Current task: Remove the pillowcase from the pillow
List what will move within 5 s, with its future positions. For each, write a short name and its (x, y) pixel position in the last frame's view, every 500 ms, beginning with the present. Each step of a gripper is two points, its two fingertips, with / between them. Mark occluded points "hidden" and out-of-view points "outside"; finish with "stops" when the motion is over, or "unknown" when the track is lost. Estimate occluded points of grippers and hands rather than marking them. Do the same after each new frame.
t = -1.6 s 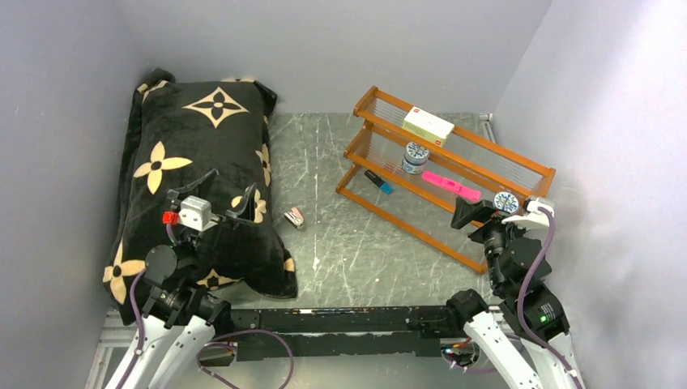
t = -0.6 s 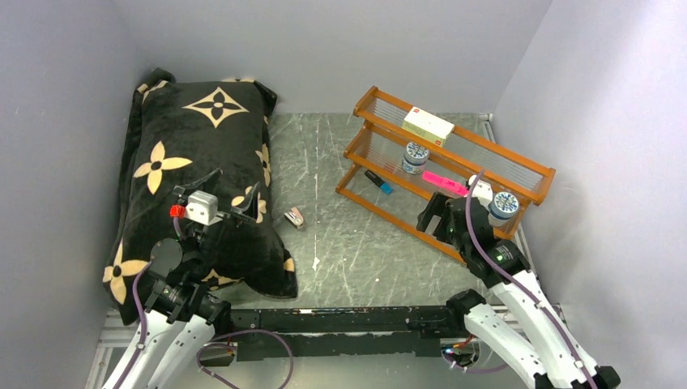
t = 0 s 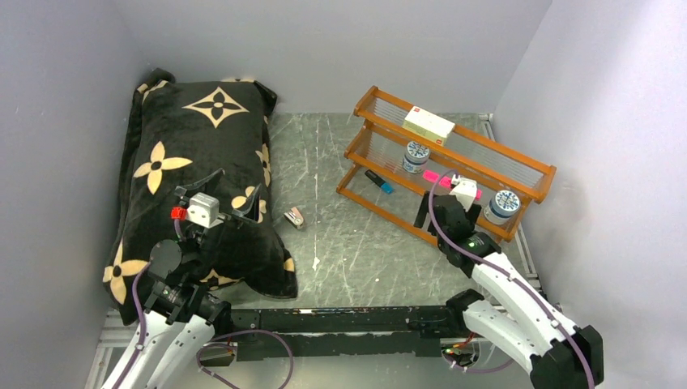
wooden shelf rack: (443, 176) (448, 165) (453, 153) (456, 148) (457, 146) (458, 145) (458, 145) (457, 150) (458, 147) (460, 145) (461, 142)
white and green box: (428, 125) (434, 115) (439, 106) (442, 101) (445, 98) (447, 96) (446, 96) (444, 105) (447, 100) stops
blue and white jar: (415, 157) (421, 148) (426, 139) (429, 134) (431, 131) (433, 129) (432, 130) (431, 136) (433, 132) stops
blue and white jar: (501, 206) (508, 188) (515, 169) (519, 158) (521, 154) (522, 149) (522, 150) (522, 155) (523, 152) (524, 149) (523, 145)
flat bright pink tool: (452, 184) (458, 172) (463, 160) (467, 153) (469, 149) (470, 146) (470, 147) (469, 151) (471, 147) (472, 143) (473, 138)
black and blue highlighter: (379, 182) (382, 178) (386, 174) (389, 171) (390, 169) (392, 168) (392, 168) (391, 170) (392, 168) (393, 166) (395, 162)
robot's right gripper: (425, 212)/(456, 221) (414, 206)/(445, 208) (407, 192)/(437, 191) (397, 178)/(425, 172) (405, 189)/(435, 192) (395, 197)/(422, 202) (371, 190)/(397, 189) (361, 207)/(387, 207) (359, 204)/(386, 206) (409, 202)/(434, 214) (438, 201)/(463, 216)

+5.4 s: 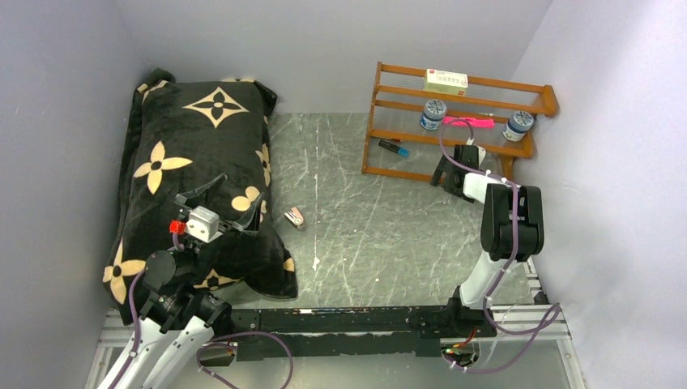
wooden shelf rack: (455, 126) (449, 108) (447, 101) stops
small pink stapler: (294, 218) (294, 218) (294, 218) (294, 218) (295, 220) (318, 207) (344, 203) (371, 201) (392, 200) hidden hidden
white and green box: (445, 82) (440, 63) (438, 56) stops
blue and white jar: (433, 115) (428, 96) (426, 89) stops
blue and white jar: (517, 126) (510, 106) (507, 98) stops
flat bright pink tool: (468, 122) (463, 104) (460, 96) stops
black and blue highlighter: (393, 147) (391, 131) (390, 125) stops
red and white marker: (386, 139) (385, 120) (383, 114) stops
robot's left gripper: (229, 174)/(264, 192) (229, 174)/(265, 192) (232, 173)/(267, 191) (228, 173)/(263, 185) (219, 173)/(255, 182) (221, 173)/(257, 183) (224, 173)/(260, 183) (227, 155)/(263, 161) (220, 157)/(252, 164) (206, 159)/(241, 159) (216, 165)/(249, 169)
robot's right gripper: (436, 184)/(462, 196) (432, 161)/(457, 169) (407, 170)/(434, 174) (329, 202)/(355, 192) (286, 227)/(307, 209) (299, 210)/(324, 198) (368, 196)/(395, 196) (379, 185)/(408, 188) (379, 184)/(407, 180) stops

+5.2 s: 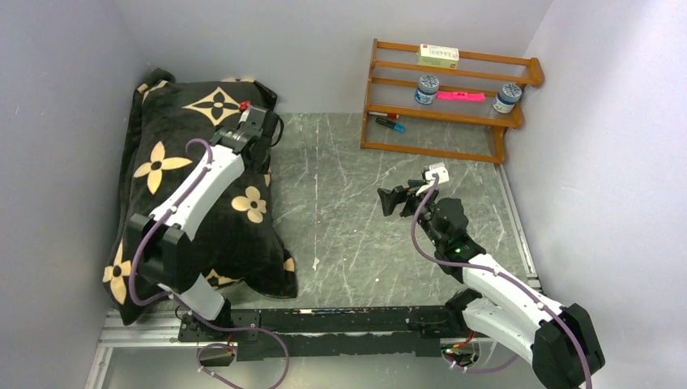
pillow in black flower-patterned pillowcase: (200, 191) (200, 191) (210, 192) (233, 193) (267, 196) (283, 199) (286, 200) (288, 201) (292, 198) (303, 201) (307, 203)
robot's left gripper: (219, 164)/(251, 169) (213, 185)/(240, 188) (235, 184)/(236, 184) (270, 171)/(270, 170) (312, 178)/(313, 178) (328, 166)/(341, 165) (263, 152)/(292, 149) (226, 174)/(260, 174) (237, 175)/(269, 178) (239, 175)/(271, 178) (248, 169)/(279, 172)
robot's right gripper: (379, 188)/(407, 180) (379, 189)/(407, 181) (379, 190)/(407, 182) (370, 201)/(395, 191) (363, 205)/(386, 195) (358, 210)/(379, 203) (332, 249)/(351, 236) (326, 252)/(345, 238) (340, 235)/(340, 234) (370, 217)/(370, 217) (370, 229)/(378, 225)

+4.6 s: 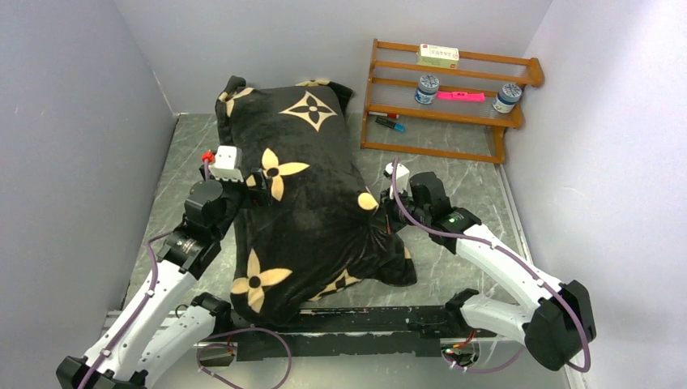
pillow in black flower-patterned pillowcase: (306, 202) (307, 203) (308, 203) (308, 203) (306, 203) (305, 202) (302, 201) (309, 190) (341, 165) (371, 148) (354, 166)
robot's left gripper: (240, 175)/(272, 178) (249, 167)/(281, 169) (255, 174)/(286, 173) (253, 190)/(281, 184) (253, 197)/(279, 188) (258, 199)/(283, 191) (256, 199)/(281, 191) (261, 193)/(288, 187) (290, 185)/(318, 181) (335, 179)/(361, 176) (312, 207)/(339, 205)
robot's right gripper: (370, 220)/(370, 220) (364, 227)/(384, 217) (363, 180)/(387, 177) (349, 179)/(370, 182) (351, 170)/(370, 179) (332, 180)/(344, 187) (329, 178)/(329, 178) (328, 164)/(328, 164) (332, 125)/(332, 125) (348, 118)/(349, 118) (336, 161)/(336, 161)

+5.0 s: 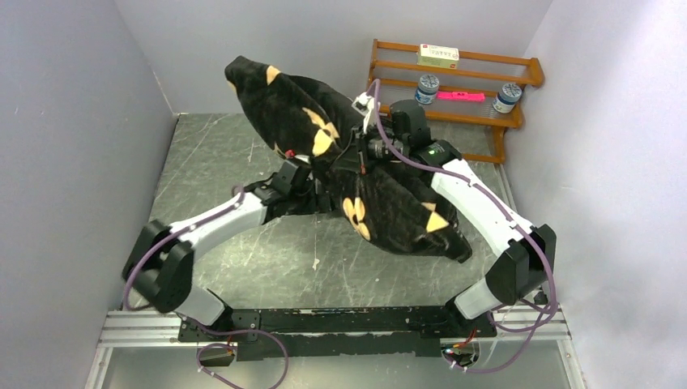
pillow in black flower-patterned pillowcase: (352, 168) (338, 218) (335, 220) (333, 219) (332, 218) (332, 218) (330, 216) (324, 213) (324, 211) (320, 211) (310, 214)
robot's left gripper: (308, 208)/(335, 206) (257, 177)/(289, 175) (244, 178)/(278, 178) (247, 171)/(280, 172) (246, 141)/(276, 138) (270, 124)/(297, 127) (285, 146)/(296, 147) (279, 150)/(280, 150) (265, 176)/(265, 176) (283, 213)/(283, 213) (308, 237)/(308, 237)
robot's right gripper: (333, 165)/(333, 164) (318, 236)/(323, 227) (334, 215)/(355, 196) (359, 202)/(389, 196) (386, 215)/(417, 218) (392, 228)/(421, 239) (385, 231)/(392, 234) (394, 222)/(395, 222) (388, 175)/(389, 175) (354, 143)/(354, 142) (311, 127)/(312, 126)

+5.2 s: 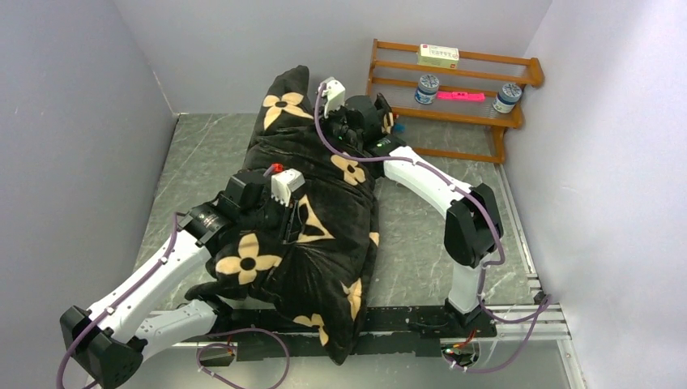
pillow in black flower-patterned pillowcase: (305, 216) (301, 211) (290, 210) (287, 211) (287, 212) (287, 212) (286, 212) (285, 212) (282, 204) (284, 195) (285, 186)
robot's left gripper: (305, 233)/(309, 235) (286, 200)/(309, 211) (268, 162)/(296, 167) (249, 147)/(280, 150) (242, 143)/(274, 143) (251, 131)/(276, 126) (277, 152)/(294, 148) (285, 144)/(286, 144) (257, 129)/(257, 129) (255, 125)/(255, 125) (248, 147)/(248, 147)
robot's right gripper: (309, 129)/(309, 128) (304, 150)/(327, 137) (346, 159)/(371, 160) (350, 172)/(374, 179) (351, 179)/(372, 188) (333, 191)/(352, 202) (319, 201)/(330, 207) (326, 205)/(327, 205) (323, 178)/(324, 178) (328, 143)/(328, 143) (320, 137)/(339, 133)

